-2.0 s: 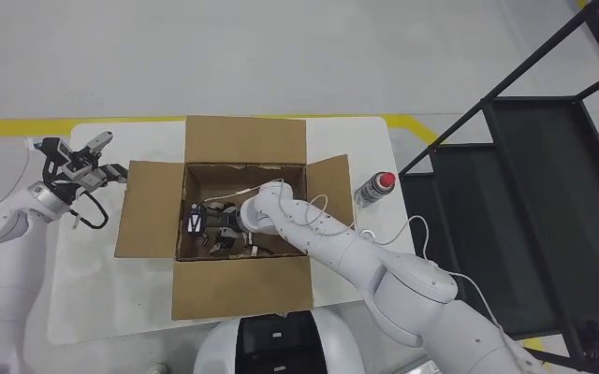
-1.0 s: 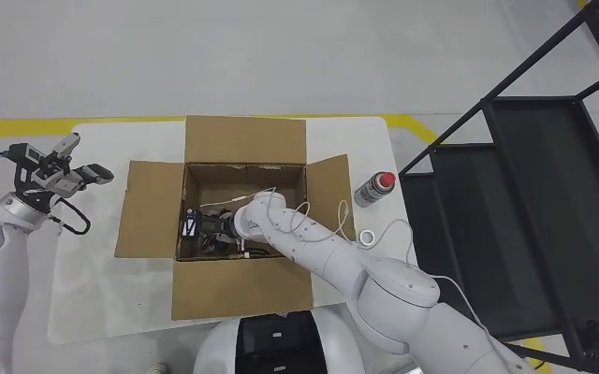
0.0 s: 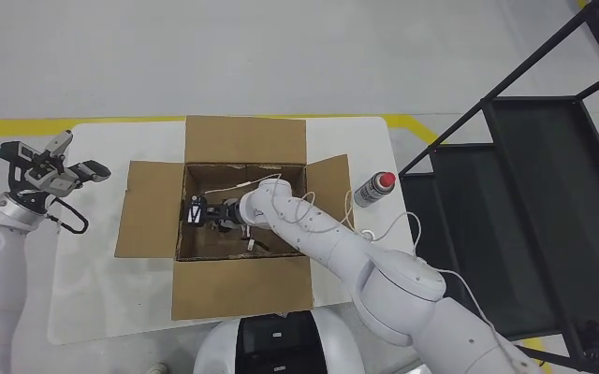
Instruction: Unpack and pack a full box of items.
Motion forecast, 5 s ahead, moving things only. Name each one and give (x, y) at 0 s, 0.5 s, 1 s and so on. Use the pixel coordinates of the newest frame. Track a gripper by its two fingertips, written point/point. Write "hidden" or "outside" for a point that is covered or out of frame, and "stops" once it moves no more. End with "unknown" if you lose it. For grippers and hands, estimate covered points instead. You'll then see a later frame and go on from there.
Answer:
cardboard box: (241, 213) (241, 213) (241, 213) (241, 213) (235, 212) (223, 210) stops
small metal hinge: hidden hidden hidden (232, 209) (232, 209) (232, 209) (232, 209) (232, 209) (253, 200) (274, 196) (293, 195)
robot's left gripper: (107, 162)/(65, 132) (109, 163)/(67, 133) (118, 182)/(91, 149) (138, 193)/(134, 168) (138, 180)/(137, 178) (110, 177)/(108, 175) (82, 175)/(46, 159) (108, 169)/(68, 169) stops
robot's right gripper: (210, 220)/(210, 219) (214, 220)/(214, 219) (234, 211)/(234, 210) (235, 211)/(235, 210) (235, 211)/(235, 210) (235, 211)/(235, 210) (235, 211)/(235, 210) (235, 211)/(235, 210) (241, 203)/(241, 202) (300, 197)/(300, 196) (299, 197)/(300, 196)

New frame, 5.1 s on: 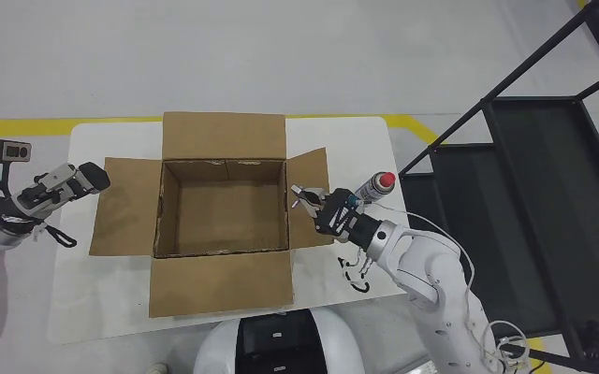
small metal hinge: (297, 194) (343, 217) (372, 230) hidden hidden (373, 260) stops
robot's right gripper: (299, 197)/(300, 196) (362, 201)/(363, 201) (373, 243)/(373, 242) (378, 258)/(378, 257) (374, 260)/(379, 252) (374, 276)/(400, 237) (375, 273)/(400, 232) (375, 273)/(400, 232) (375, 273)/(400, 232) (372, 276)/(395, 233) (365, 293)/(382, 247)

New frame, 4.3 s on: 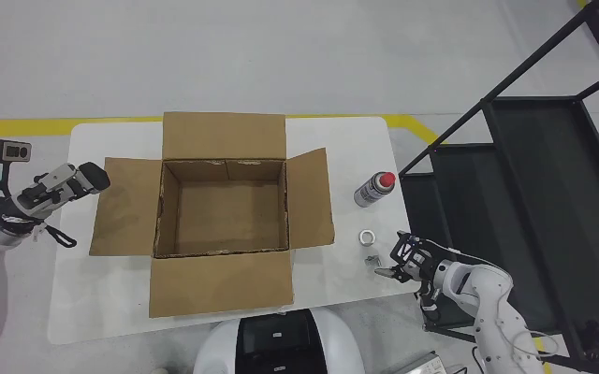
small metal hinge: (373, 260) (373, 260) (373, 260) (373, 260) (367, 246) (362, 232) (326, 217) (271, 202) (255, 217) (233, 236) (225, 246)
robot's right gripper: (375, 273)/(400, 232) (366, 293)/(382, 245) (368, 284)/(387, 242) (366, 270)/(378, 247) (374, 257)/(374, 256) (370, 242)/(371, 240) (331, 209)/(331, 208) (274, 202)/(275, 201) (252, 214)/(263, 183) (298, 258)/(313, 192) (364, 273)/(381, 218)

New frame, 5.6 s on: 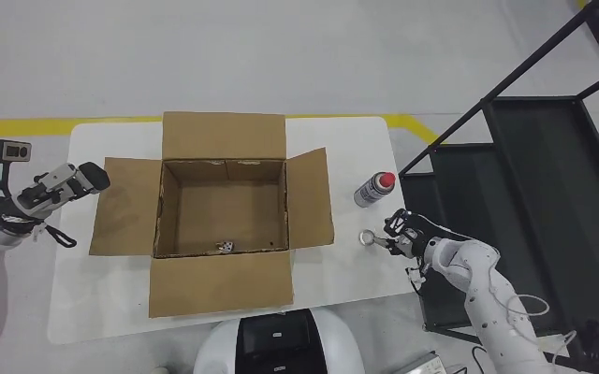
white tape roll: (367, 237) (367, 237) (365, 240) (364, 243) (348, 233) (309, 207) (268, 203) (248, 207) (244, 208) stops
robot's right gripper: (372, 241)/(387, 221) (368, 236)/(378, 224) (367, 235)/(374, 229) (369, 230)/(369, 229) (364, 226)/(364, 225) (322, 184)/(322, 183) (263, 196)/(263, 195) (240, 227)/(254, 183) (312, 239)/(335, 176) (381, 219)/(419, 176) (372, 214)/(406, 184)

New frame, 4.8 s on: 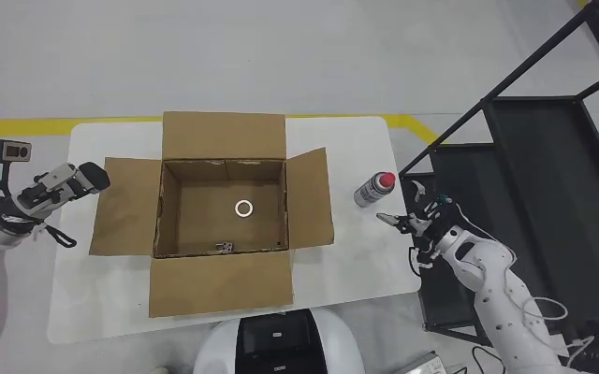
spray can with red cap: (374, 189) (374, 189) (371, 189) (374, 181) (366, 170) (317, 182) (293, 189) (247, 190) (230, 201) (219, 225) (218, 233)
robot's left gripper: (108, 169)/(68, 169) (108, 169)/(68, 169) (108, 169)/(68, 169) (108, 169)/(68, 169) (108, 169)/(68, 169) (108, 169)/(68, 169) (108, 169)/(68, 169) (108, 169)/(68, 169) (104, 166)/(66, 163) (62, 160)/(35, 148) (80, 168)/(69, 151)
robot's right gripper: (375, 216)/(411, 183) (364, 209)/(396, 180) (358, 199)/(389, 172) (363, 187)/(379, 172) (365, 180)/(388, 152) (290, 203)/(307, 168) (282, 207)/(297, 173) (242, 206)/(250, 173) (224, 218)/(231, 172) (208, 233)/(216, 170) (222, 238)/(237, 168)

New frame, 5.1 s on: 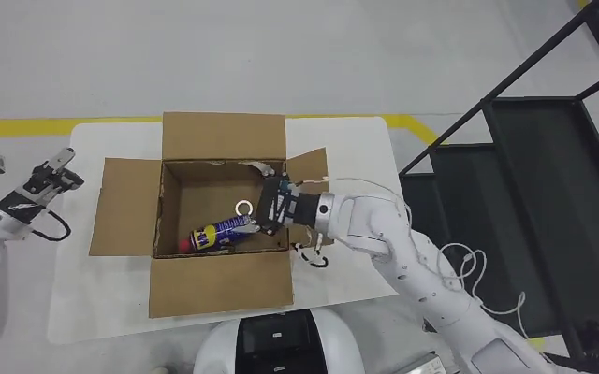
robot's left gripper: (78, 169)/(69, 151) (112, 175)/(98, 152) (136, 166)/(101, 147) (172, 177)/(147, 165) (187, 183)/(176, 174) (187, 186)/(180, 178) (186, 184)/(180, 180) (160, 166)/(137, 158) (149, 142)/(137, 132) (149, 129)/(132, 105) (155, 125)/(150, 100)
robot's right gripper: (232, 233)/(251, 163) (306, 215)/(342, 165) (326, 229)/(361, 190) (337, 227)/(374, 196) (288, 249)/(308, 198) (240, 265)/(256, 208) (241, 260)/(258, 204) (276, 256)/(288, 200) (280, 255)/(293, 206) (323, 284)/(309, 252) (322, 283)/(305, 261)

